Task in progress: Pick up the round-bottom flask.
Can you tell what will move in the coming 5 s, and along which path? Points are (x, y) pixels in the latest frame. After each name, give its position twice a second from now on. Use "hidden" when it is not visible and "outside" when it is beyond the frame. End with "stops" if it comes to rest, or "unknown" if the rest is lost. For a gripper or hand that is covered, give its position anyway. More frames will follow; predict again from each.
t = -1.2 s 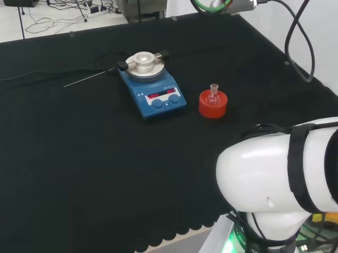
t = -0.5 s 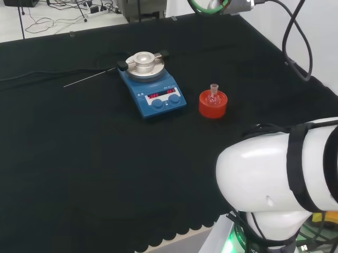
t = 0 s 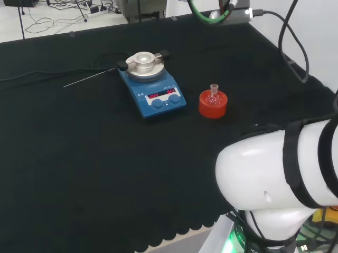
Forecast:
robot's hand: outside (194, 4) (195, 15) (198, 24) (206, 46) (212, 62) (218, 68) (213, 82) (215, 85) (214, 87) (212, 89)

